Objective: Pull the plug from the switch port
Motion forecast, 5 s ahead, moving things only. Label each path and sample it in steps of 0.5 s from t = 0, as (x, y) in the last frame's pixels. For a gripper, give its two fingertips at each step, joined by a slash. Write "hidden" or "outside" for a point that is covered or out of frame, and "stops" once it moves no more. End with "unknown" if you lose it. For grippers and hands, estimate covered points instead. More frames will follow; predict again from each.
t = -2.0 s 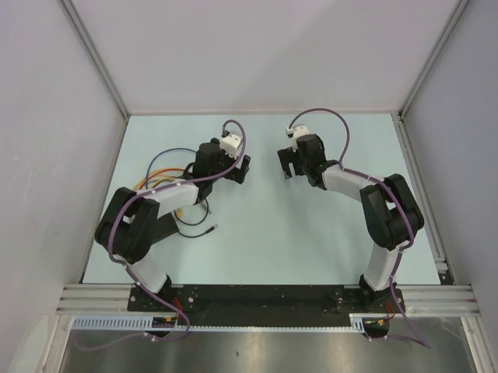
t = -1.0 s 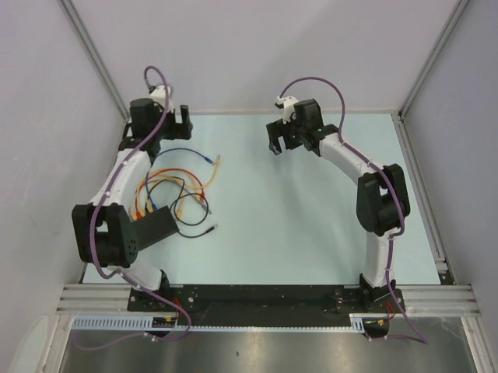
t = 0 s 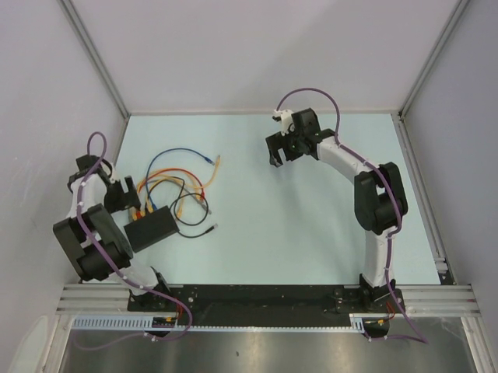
black network switch: (151, 229) (155, 227) (172, 224) (191, 220) (206, 219) (233, 225) (244, 225) (264, 214) (278, 204) stops
blue ethernet cable: (170, 169) (174, 167) (190, 165) (210, 163) (220, 163) (223, 168) (223, 169) stops
yellow ethernet cable: (180, 183) (183, 182) (198, 179) (216, 175) (227, 174) (234, 177) (236, 176) (240, 174) (245, 169) stops
robot's left gripper: (115, 220)/(139, 210) (130, 233)/(152, 224) (175, 220)/(193, 218) (175, 198)/(175, 198) (178, 213)/(178, 213) (208, 230)/(208, 230) (215, 238)/(215, 238) (254, 228)/(254, 228) (248, 200)/(253, 201) (245, 160)/(252, 164) (249, 172)/(253, 174)
robot's right gripper: (271, 162)/(289, 153) (270, 163)/(288, 154) (279, 173)/(296, 162) (268, 174)/(268, 174) (264, 208)/(264, 208) (274, 215)/(274, 215) (269, 231)/(269, 231) (292, 206)/(292, 206) (297, 188)/(298, 188) (266, 151)/(278, 142) (272, 169)/(274, 167)

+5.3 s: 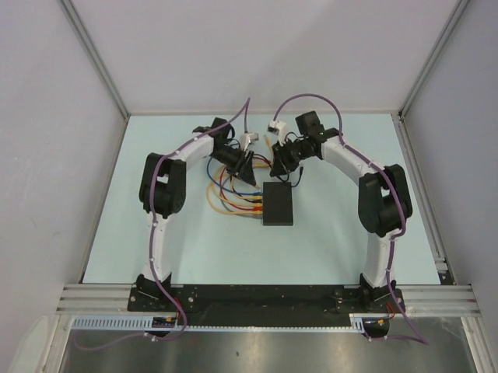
robot's left gripper: (252, 183)/(256, 185) (254, 188)/(259, 189) (255, 183)/(261, 185) (250, 176)/(256, 177) (256, 182)/(261, 183) (259, 189)/(263, 189) (260, 193)/(263, 193) stops
robot's right gripper: (271, 175)/(272, 174) (271, 187)/(271, 187) stops

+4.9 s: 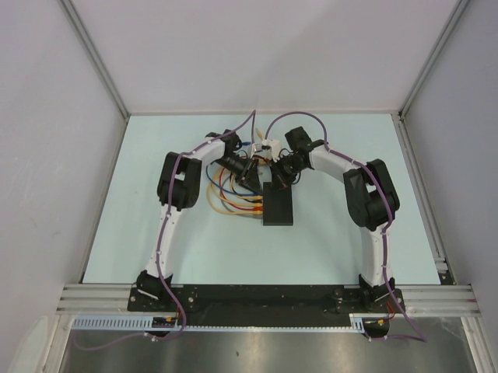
blue ethernet cable: (227, 170) (226, 170) (226, 170) (226, 170) (227, 168) (227, 163) (227, 163) (227, 163) (227, 163) (222, 165) (205, 168)
robot's left gripper: (261, 194)/(262, 194) (262, 193)/(262, 193) (262, 193)/(262, 193) (261, 193)/(261, 193) (260, 193)/(260, 193) (248, 183)/(248, 183) (248, 179)/(251, 181) (244, 182)/(247, 186) (239, 185)/(242, 190) (242, 189)/(242, 189) (231, 182)/(231, 182)

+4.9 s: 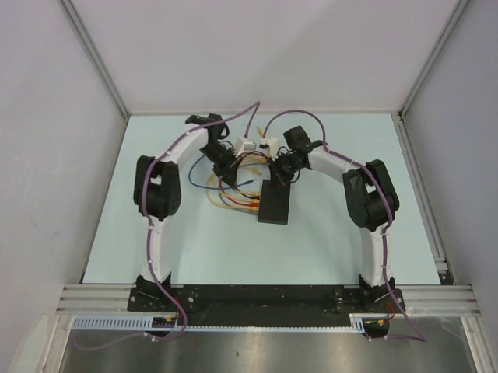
blue ethernet cable: (213, 168) (163, 166) (165, 162) stops
robot's left gripper: (235, 187)/(235, 187) (189, 176)/(189, 176) (194, 155)/(197, 156) (206, 150)/(214, 152) (253, 184)/(259, 187) (254, 188)/(259, 190) (248, 188)/(253, 190) (247, 188)/(251, 189) (250, 193)/(253, 193) stops
robot's right gripper: (270, 187)/(270, 187) (270, 187)/(270, 187) (270, 187)/(270, 187) (274, 189)/(274, 189) (292, 189)/(292, 189) (285, 197)/(285, 197) (283, 190)/(283, 190) (270, 201)/(270, 201) stops

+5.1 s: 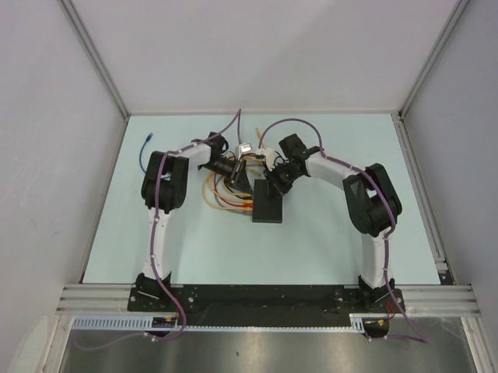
yellow ethernet cable: (243, 165) (243, 165) (243, 165) (243, 165) (242, 164) (239, 163) (233, 162) (232, 162) (232, 161) (231, 162) (230, 167)
robot's left gripper: (252, 193)/(253, 193) (252, 193)/(253, 193) (253, 193)/(253, 193) (252, 193)/(252, 193) (251, 192)/(251, 192) (245, 188)/(245, 188) (226, 175)/(226, 175) (202, 154)/(211, 160) (232, 153)/(237, 162) (232, 165)/(232, 165) (232, 181)/(232, 181)

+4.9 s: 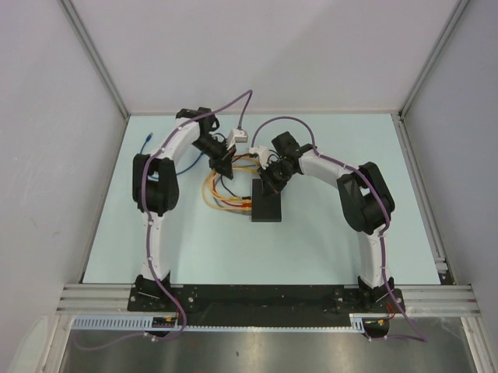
yellow ethernet cable: (232, 166) (219, 170) (184, 145) (179, 144) (180, 150) stops
robot's left gripper: (233, 178)/(233, 178) (217, 164)/(217, 164) (184, 135)/(184, 135) (173, 134)/(174, 134) (177, 134)/(189, 136) (243, 172)/(248, 176) (247, 184)/(250, 186) (247, 196)/(250, 196) stops
robot's right gripper: (264, 196)/(264, 196) (264, 196)/(264, 196) (264, 196)/(264, 196) (264, 196)/(264, 196) (264, 196)/(264, 196) (268, 190)/(268, 190) stops

